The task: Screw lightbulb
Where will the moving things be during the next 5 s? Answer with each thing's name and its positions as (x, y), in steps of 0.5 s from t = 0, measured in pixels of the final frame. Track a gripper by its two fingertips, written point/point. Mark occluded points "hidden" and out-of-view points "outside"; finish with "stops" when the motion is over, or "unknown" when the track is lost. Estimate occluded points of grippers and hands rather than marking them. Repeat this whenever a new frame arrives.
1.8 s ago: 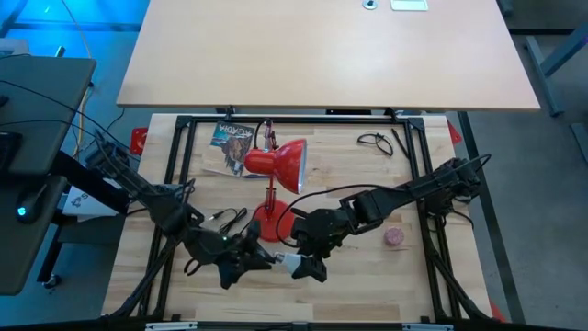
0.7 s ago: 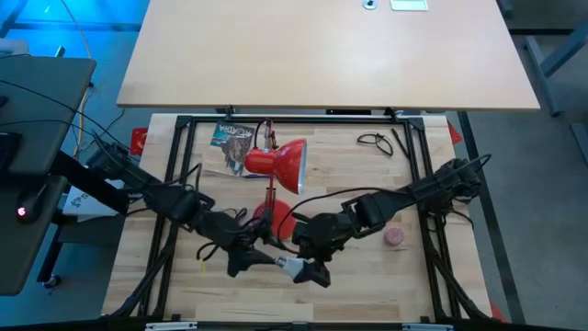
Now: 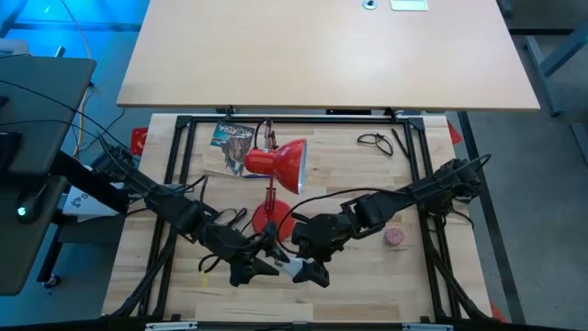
white lightbulb: (293, 268) (293, 268) (293, 270) (294, 274) (294, 275) (291, 271) (282, 260) (274, 250) (273, 240) (277, 230) (286, 224)
robot's left gripper: (289, 261)/(279, 272) (289, 259)/(280, 271) (290, 262)/(283, 271) (289, 269)/(282, 276) (288, 270)/(282, 277) (288, 270)/(282, 277) (285, 268)/(279, 275) (266, 240)/(264, 251) (265, 232)/(265, 243) (265, 224)/(267, 236) (270, 221)/(272, 234)
robot's right gripper: (295, 280)/(296, 265) (294, 281)/(294, 265) (294, 281)/(294, 266) (294, 283)/(293, 267) (292, 284)/(292, 269) (295, 288)/(294, 271) (303, 285)/(302, 262) (298, 239)/(303, 211) (311, 267)/(303, 229) (316, 249)/(317, 208) (314, 254)/(312, 213)

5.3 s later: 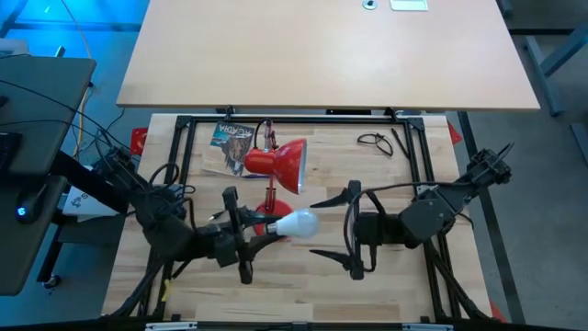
white lightbulb: (295, 223) (299, 222) (299, 222) (300, 229) (300, 230) (300, 230) (300, 230) (304, 227) (325, 214) (360, 200) (375, 194)
robot's left gripper: (281, 220)/(283, 232) (286, 218)/(288, 230) (287, 215)/(289, 227) (288, 223)/(289, 236) (288, 224)/(289, 236) (288, 224)/(289, 236) (288, 224)/(289, 236) (280, 211)/(285, 237) (241, 205)/(251, 236) (229, 194)/(237, 222) (215, 159)/(224, 183)
robot's right gripper: (311, 248)/(311, 206) (308, 246)/(307, 204) (307, 243)/(305, 207) (307, 249)/(304, 212) (308, 250)/(304, 214) (306, 249)/(302, 214) (305, 245)/(302, 217) (305, 240)/(303, 213) (331, 230)/(332, 204) (366, 205)/(370, 183) (370, 206)/(375, 190)

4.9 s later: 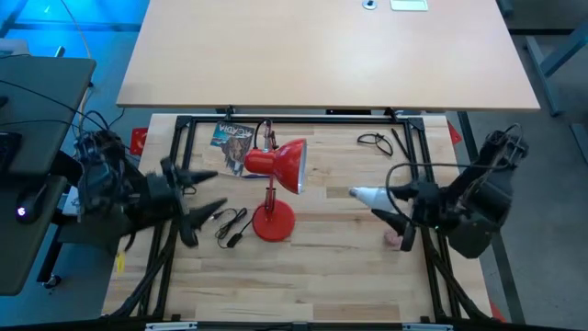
white lightbulb: (377, 199) (369, 181) (360, 164) (356, 169) (353, 165) (337, 161) (329, 164) (327, 165) (319, 168) (309, 168) (303, 167)
robot's left gripper: (218, 174)/(227, 199) (194, 129)/(198, 147) (204, 158)/(204, 159) (212, 172)/(212, 172) (225, 154)/(225, 154) (223, 147)/(223, 147) (221, 144)/(221, 144) stops
robot's right gripper: (373, 207)/(379, 189) (376, 174)/(382, 161) (360, 166)/(365, 156) (358, 176)/(356, 167) (357, 179)/(351, 169) (345, 160)/(340, 156) (330, 168)/(326, 162) (332, 172)/(327, 165) (325, 168)/(322, 162) (312, 170)/(309, 165) (308, 169)/(305, 166)

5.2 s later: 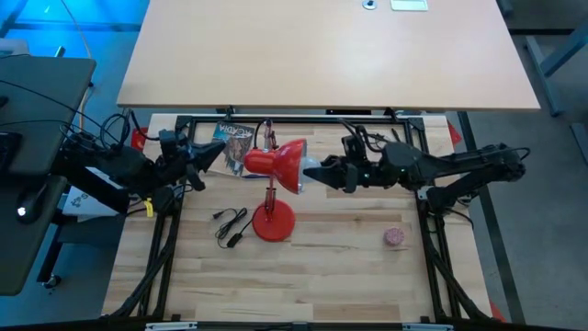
robot's left gripper: (225, 143)/(225, 143) (234, 152)/(234, 152) (233, 152)/(233, 152) (235, 156)/(235, 156) (244, 163)/(244, 163) (244, 163)/(244, 163) (249, 161)/(249, 161) (250, 169)/(250, 169) (249, 172)/(249, 172) (238, 167)/(238, 167) (245, 165)/(245, 165)

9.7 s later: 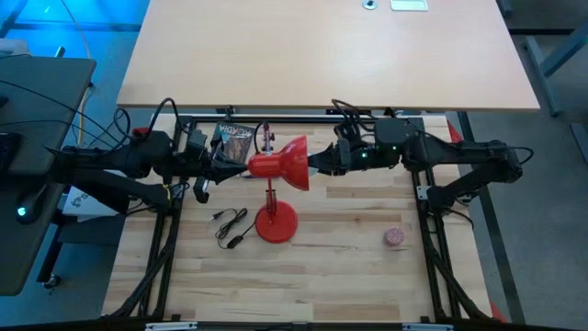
robot's right gripper: (300, 165)/(301, 168) (300, 163)/(301, 164) (300, 163)/(302, 164) (300, 164)/(301, 162) (301, 168)/(301, 161) (305, 172)/(304, 157) (306, 176)/(304, 156) (307, 178)/(304, 156) (308, 181)/(304, 160) (306, 166)/(306, 140) (319, 171)/(318, 144)

